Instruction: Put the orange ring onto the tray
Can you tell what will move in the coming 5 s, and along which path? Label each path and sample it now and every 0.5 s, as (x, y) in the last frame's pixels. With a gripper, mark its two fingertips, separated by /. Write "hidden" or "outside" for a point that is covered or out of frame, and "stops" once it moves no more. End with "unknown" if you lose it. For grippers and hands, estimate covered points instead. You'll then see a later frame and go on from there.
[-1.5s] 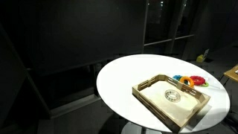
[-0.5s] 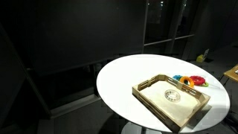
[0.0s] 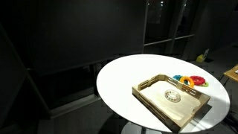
gripper: outside (231, 23)/(217, 23) (215, 32)/(201, 33) (213, 36)/(199, 37) (213, 39)/(198, 41) (210, 51)/(195, 54) (209, 61)/(196, 65) (205, 67)/(193, 72) (204, 68)/(192, 72) (201, 71)/(189, 75) (201, 75)/(190, 79)

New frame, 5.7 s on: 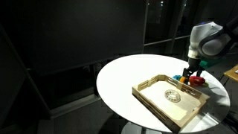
orange ring: (187, 82) (187, 82) (189, 82) (188, 80) (186, 74) (183, 73) (181, 76) (178, 79) (176, 83) (174, 88) (173, 90)
gripper: (198, 77)/(188, 81) (195, 80)/(189, 82) (193, 81)/(192, 82) (192, 79)/(191, 80) (190, 74)/(189, 74) (188, 74)/(186, 74) (185, 76)/(183, 76) (182, 80)/(181, 80) (180, 83)/(179, 84) (178, 89)/(177, 89) (180, 90)/(176, 91)

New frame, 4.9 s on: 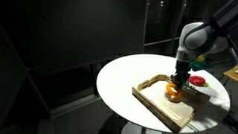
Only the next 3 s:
gripper: (179, 90)/(176, 90) (183, 87)/(174, 89) (188, 79)/(177, 81) (192, 71)/(182, 74) (203, 67)/(192, 70) (215, 59)/(204, 61) (225, 46)/(213, 48)

